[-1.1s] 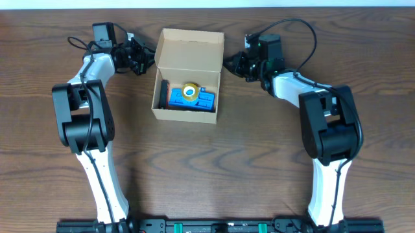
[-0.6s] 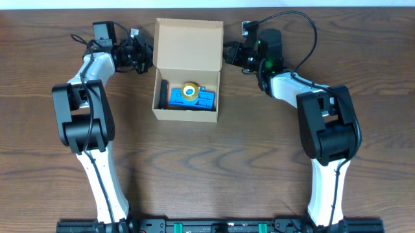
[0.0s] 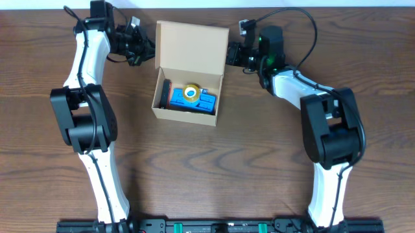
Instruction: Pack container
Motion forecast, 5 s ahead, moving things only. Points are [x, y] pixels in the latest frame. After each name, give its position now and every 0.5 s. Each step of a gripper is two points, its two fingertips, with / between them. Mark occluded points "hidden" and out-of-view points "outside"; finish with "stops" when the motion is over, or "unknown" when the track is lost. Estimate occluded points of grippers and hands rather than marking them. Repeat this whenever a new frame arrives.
cardboard box with hinged lid: [190, 73] [189, 83] [188, 88] [187, 94] [187, 97] [190, 95] [194, 93] stops
robot's left gripper: [163, 50]/[164, 50] [161, 55]/[161, 55] [156, 72]/[156, 72] [150, 75]/[151, 75] [134, 65]/[135, 65] [120, 68]/[144, 60] [117, 64]/[150, 55] [107, 87]/[144, 82] [110, 155]/[146, 153] [126, 165]/[155, 164] [94, 155]/[128, 148]
robot's right gripper: [216, 47]/[216, 47] [214, 44]/[214, 44] [187, 79]/[187, 79] [187, 98]/[187, 98] [191, 105]/[191, 105] [183, 108]/[201, 98] [197, 94]/[227, 73] [248, 131]/[278, 107] [266, 157]/[299, 129] [267, 164]/[299, 137] [269, 171]/[300, 145]

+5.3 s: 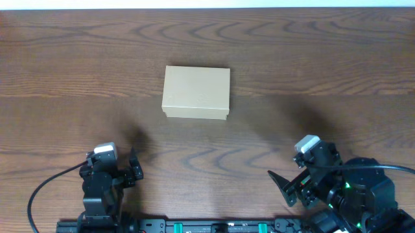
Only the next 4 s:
robot's right gripper: [269, 171]/[300, 145] [269, 171]/[300, 145] [269, 171]/[300, 145] [284, 160]/[320, 141] [293, 159]/[329, 154] [292, 161]/[326, 161] [288, 163]/[321, 161] stops

